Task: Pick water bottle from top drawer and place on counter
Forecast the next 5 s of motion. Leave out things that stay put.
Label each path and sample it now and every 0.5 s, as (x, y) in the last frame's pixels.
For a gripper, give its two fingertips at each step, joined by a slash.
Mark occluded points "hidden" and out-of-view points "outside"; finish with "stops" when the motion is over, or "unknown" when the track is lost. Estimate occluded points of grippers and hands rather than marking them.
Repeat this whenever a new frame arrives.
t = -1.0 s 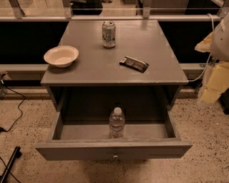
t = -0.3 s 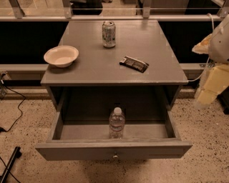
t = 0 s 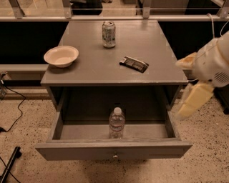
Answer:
clear plastic water bottle: (117, 124) (117, 124) (117, 124) (117, 124) (117, 124) (117, 124) (117, 124) (117, 124) (114, 125) (117, 116) (123, 98)
robot gripper with yellow fingers: (178, 118)/(176, 64) (152, 126)/(153, 77) (132, 134)/(137, 88) (123, 140)/(130, 94) (116, 139)/(124, 95) (110, 137)/(119, 96) (108, 137)/(117, 101) (105, 137)/(115, 105) (104, 130)/(113, 112) (108, 118)/(114, 103) (114, 100)/(119, 84)

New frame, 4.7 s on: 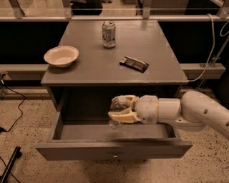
clear plastic water bottle: (118, 112) (126, 91) (133, 69) (128, 45) (101, 31) (98, 31) (102, 34) (107, 40) (113, 45) (113, 48) (112, 48)
robot gripper with yellow fingers: (109, 114)/(114, 100) (116, 92)/(122, 76) (124, 71)/(131, 52) (118, 45)/(126, 26) (89, 28)/(96, 12) (86, 27)/(93, 12) (90, 31)/(96, 17) (97, 37)/(102, 24) (103, 43)/(108, 30) (104, 45)/(108, 34) (103, 45)/(107, 34)

